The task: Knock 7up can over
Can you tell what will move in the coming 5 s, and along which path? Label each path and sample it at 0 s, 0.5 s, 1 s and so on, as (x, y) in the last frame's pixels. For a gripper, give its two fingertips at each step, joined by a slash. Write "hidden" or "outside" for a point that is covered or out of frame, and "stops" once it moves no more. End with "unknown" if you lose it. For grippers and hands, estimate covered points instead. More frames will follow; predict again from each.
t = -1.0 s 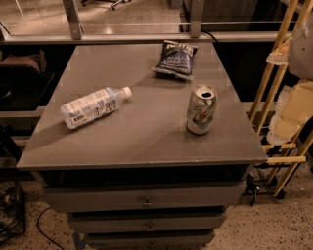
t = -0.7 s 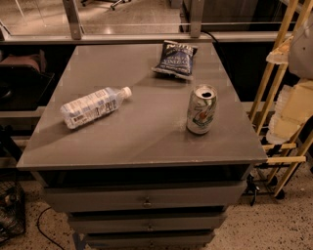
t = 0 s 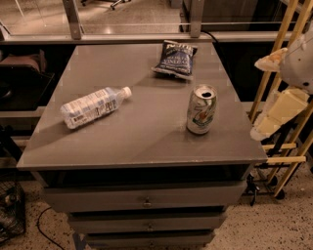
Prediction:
7up can: (202, 109) (202, 109) (202, 109) (202, 109) (202, 109) (202, 109) (202, 109) (202, 107) (202, 101) (200, 100) (197, 100)
robot gripper: (254, 136)/(256, 64) (242, 135)/(248, 71) (230, 135)/(238, 76) (219, 136)/(228, 81) (212, 134)/(221, 79) (206, 132)/(213, 78) (199, 130)/(205, 81) (193, 117)/(200, 89) (194, 110)/(200, 84) (196, 114)/(192, 87) (198, 118)/(185, 91)

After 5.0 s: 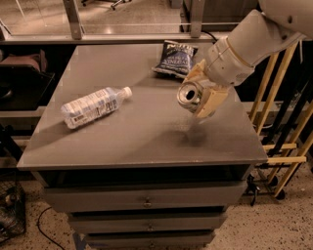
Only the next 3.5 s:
7up can: (197, 100) (195, 109) (192, 120) (191, 123) (192, 123) (189, 121) (188, 124) (188, 128)
robot gripper: (198, 118)/(185, 91) (198, 128)/(181, 100) (197, 137)/(177, 109) (196, 141)/(175, 114) (197, 141)/(176, 114) (193, 139)/(173, 112) (200, 141)/(168, 107) (213, 144)/(163, 101)

